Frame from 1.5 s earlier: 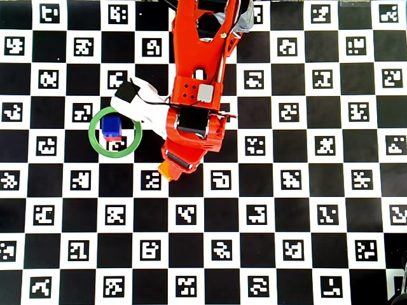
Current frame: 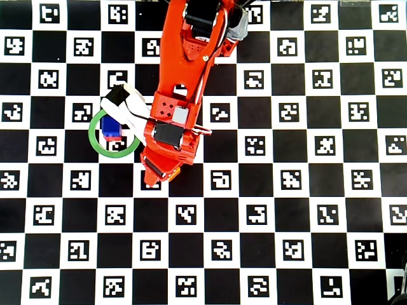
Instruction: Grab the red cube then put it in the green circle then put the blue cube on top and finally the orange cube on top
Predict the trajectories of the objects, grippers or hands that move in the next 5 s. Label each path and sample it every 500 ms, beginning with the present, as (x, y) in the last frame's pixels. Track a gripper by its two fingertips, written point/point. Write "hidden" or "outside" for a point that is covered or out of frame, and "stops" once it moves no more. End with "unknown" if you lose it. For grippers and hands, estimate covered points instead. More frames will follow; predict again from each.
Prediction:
red robot gripper: (150, 186)/(176, 161) (155, 183)/(175, 162) (159, 180)/(175, 162) (163, 177)/(176, 161) (165, 170)/(175, 153) (147, 165)/(153, 146) (125, 151)/(129, 131) (113, 142)/(115, 122) (109, 137)/(111, 116) stops

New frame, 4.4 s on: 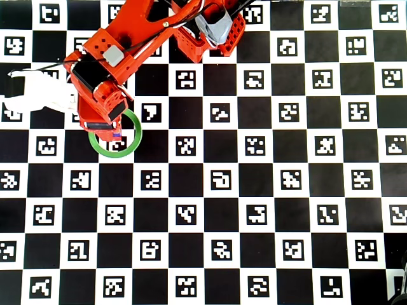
red robot gripper: (109, 136)/(111, 116) (109, 135)/(111, 114) (109, 135)/(111, 114) (109, 135)/(111, 114) (107, 147)/(111, 114) (111, 152)/(115, 112) (142, 143)/(146, 114) (192, 135)/(191, 124) (206, 134)/(201, 130) (209, 130)/(203, 129) (209, 119)/(201, 119)

